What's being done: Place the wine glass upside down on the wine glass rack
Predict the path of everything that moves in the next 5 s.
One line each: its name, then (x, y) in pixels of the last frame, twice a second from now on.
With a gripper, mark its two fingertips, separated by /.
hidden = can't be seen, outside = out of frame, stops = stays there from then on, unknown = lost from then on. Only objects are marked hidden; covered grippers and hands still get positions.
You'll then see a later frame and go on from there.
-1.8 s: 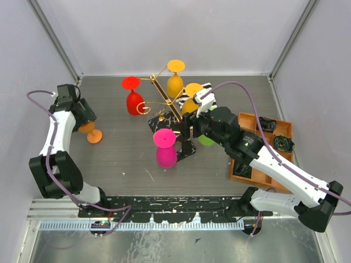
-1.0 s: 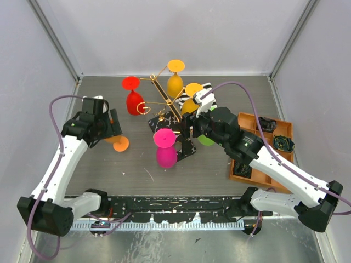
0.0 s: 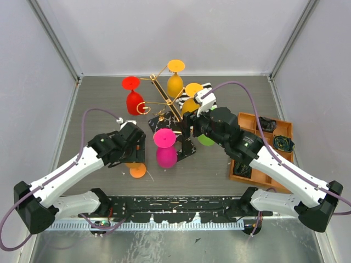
gold wine glass rack with black base: (171, 123) (171, 123) (171, 123) (171, 123) (171, 123) (171, 123) (171, 123) (170, 122) (158, 109) (152, 102) (152, 102)
red wine glass: (134, 97) (134, 97) (134, 97) (134, 97) (134, 97) (134, 97) (134, 97) (134, 96) (123, 84) (117, 77) (117, 77)
yellow wine glass: (175, 79) (175, 79) (175, 79) (175, 79) (175, 79) (175, 79) (175, 79) (175, 79) (162, 67) (155, 60) (155, 60)
yellow wine glass: (192, 102) (192, 102) (192, 102) (192, 102) (192, 102) (192, 102) (192, 102) (192, 102) (178, 88) (171, 80) (171, 80)
green wine glass: (211, 127) (211, 127) (211, 127) (211, 127) (211, 127) (211, 127) (211, 127) (211, 126) (196, 108) (187, 100) (187, 100)
pink wine glass: (166, 148) (166, 148) (166, 148) (166, 148) (166, 148) (166, 148) (166, 148) (165, 148) (154, 129) (145, 120) (145, 120)
robot's left gripper: (124, 158)/(142, 158) (121, 162)/(140, 162) (118, 157)/(138, 158) (105, 150)/(125, 151) (97, 148)/(117, 149) stops
robot's right gripper: (178, 123)/(191, 116) (184, 125)/(197, 117) (192, 137)/(208, 127) (192, 152)/(204, 140) (190, 164)/(199, 148) (181, 170)/(189, 158) (185, 156)/(194, 151) (179, 143)/(181, 141) (167, 127)/(169, 126) (158, 122)/(162, 119) (158, 147)/(167, 138)

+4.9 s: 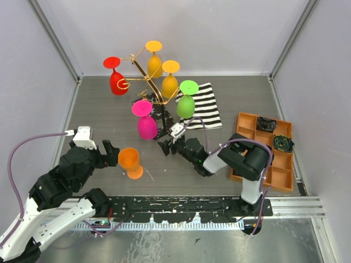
orange wine glass: (131, 162) (131, 162) (131, 162) (131, 161) (137, 160) (147, 159) (155, 143) (160, 131) (163, 132) (163, 135) (160, 139)
robot's left gripper: (97, 148)/(118, 148) (98, 148)/(118, 148) (98, 147)/(119, 148) (99, 147)/(119, 148) (98, 147)/(119, 148) (92, 146)/(111, 146) (120, 144)/(131, 144) (141, 130)/(146, 129) (144, 126)/(145, 125) (147, 125)/(148, 125) (148, 126)/(148, 126)
robot's right gripper: (158, 142)/(167, 134) (146, 173)/(152, 162) (132, 174)/(137, 162) (129, 169)/(132, 163) (133, 167)/(133, 166) (143, 168)/(144, 167) (144, 142)/(145, 140) (146, 132)/(147, 130) (149, 129)/(151, 128) (147, 132)/(148, 131) (144, 135)/(148, 130)

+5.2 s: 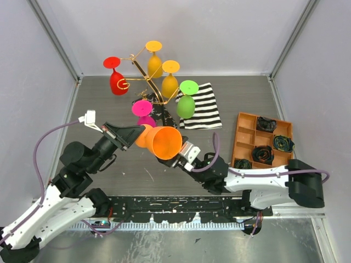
orange wine glass: (160, 141) (150, 144) (141, 153) (143, 162) (148, 172) (147, 184) (145, 192) (140, 196) (135, 187) (138, 162) (138, 150)
robot's left gripper: (144, 126)/(144, 126) (128, 121)/(128, 121) (122, 124)/(122, 124) (133, 131)/(133, 131) (143, 137)/(143, 137) (148, 148)/(148, 148) (150, 156)/(150, 156) (151, 157)/(151, 157) (152, 148)/(152, 164) (142, 133)/(149, 152) (144, 134)/(151, 145)
robot's right gripper: (147, 141)/(157, 129) (166, 156)/(175, 145) (178, 173)/(189, 163) (172, 157)/(183, 147) (154, 155)/(164, 146) (159, 159)/(163, 145) (150, 158)/(152, 150) (148, 159)/(149, 156) (149, 157)/(149, 157) (159, 139)/(159, 139) (160, 127)/(160, 127)

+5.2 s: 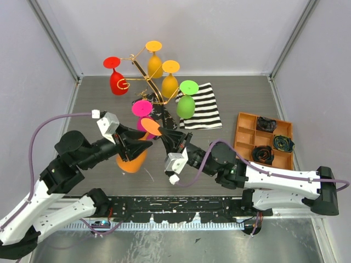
orange wine glass: (137, 149) (137, 153) (136, 156) (135, 159) (137, 159) (138, 159) (134, 162) (129, 162) (127, 153) (125, 136) (125, 122)
robot's left gripper: (148, 134)/(153, 142) (153, 137)/(153, 137) (151, 140)/(151, 140) (150, 142)/(150, 142) (150, 141)/(153, 146) (151, 143)/(151, 143) (149, 144)/(149, 144) (136, 146)/(136, 146) (132, 136)/(132, 136) (123, 116)/(123, 116) (126, 106)/(126, 106)
robot's right gripper: (158, 128)/(158, 128) (156, 130)/(156, 130) (155, 133)/(156, 133) (156, 136)/(157, 134) (157, 135)/(157, 135) (158, 135)/(158, 135) (158, 137)/(161, 130) (166, 135)/(174, 125) (168, 122)/(177, 115) (161, 117)/(169, 110) (160, 115)/(169, 107)

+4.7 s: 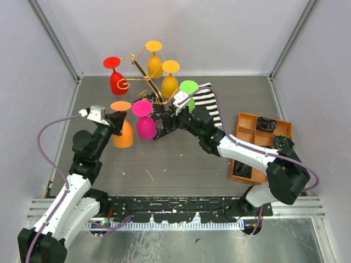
orange wine glass: (122, 128) (127, 118) (130, 114) (132, 109) (132, 105) (131, 102) (130, 100) (129, 97) (128, 95) stops
green wine glass: (187, 100) (187, 100) (187, 100) (187, 100) (187, 100) (187, 100) (186, 100) (183, 100) (181, 100) (179, 100) (178, 100)
pink wine glass: (145, 120) (145, 120) (146, 120) (146, 120) (146, 120) (146, 120) (144, 120) (140, 119) (136, 119) (133, 118) (132, 117)
robot's left gripper: (124, 111)/(124, 111) (129, 103)/(129, 103) (133, 100)/(133, 100) (135, 94)/(135, 94) (134, 90)/(134, 90) (133, 88)/(133, 88) (131, 87)/(131, 87) (130, 85)/(130, 85) (127, 83)/(127, 83) stops
robot's right gripper: (161, 114)/(169, 107) (161, 115)/(169, 108) (161, 113)/(169, 106) (161, 114)/(169, 107) (160, 114)/(169, 107) (160, 114)/(169, 107) (160, 114)/(168, 107) (159, 114)/(167, 107) (156, 113)/(166, 105) (152, 112)/(162, 104) (150, 109)/(159, 101)

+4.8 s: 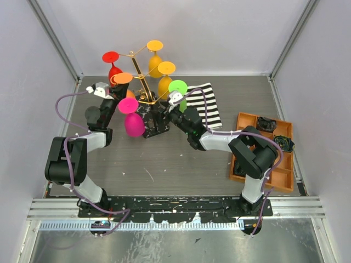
orange wine glass: (127, 93) (127, 92) (125, 90) (120, 90) (120, 92) (122, 93) stops
robot's left gripper: (125, 81)/(125, 81) (125, 81)/(125, 81) (123, 78)/(123, 78) (119, 76)/(119, 76) (117, 79)/(117, 79) (122, 81)/(123, 81) (118, 80)/(127, 82) (110, 88)/(124, 90) (92, 108)/(106, 105) (85, 124)/(100, 117) (112, 135)/(129, 142)
robot's right gripper: (151, 110)/(161, 102) (148, 109)/(156, 102) (148, 106)/(150, 105) (149, 106)/(151, 104) (149, 105)/(151, 104) (149, 105)/(151, 104) (149, 105)/(151, 103) (151, 107)/(156, 103) (150, 118)/(157, 111) (166, 132)/(182, 120) (199, 129)/(218, 123)

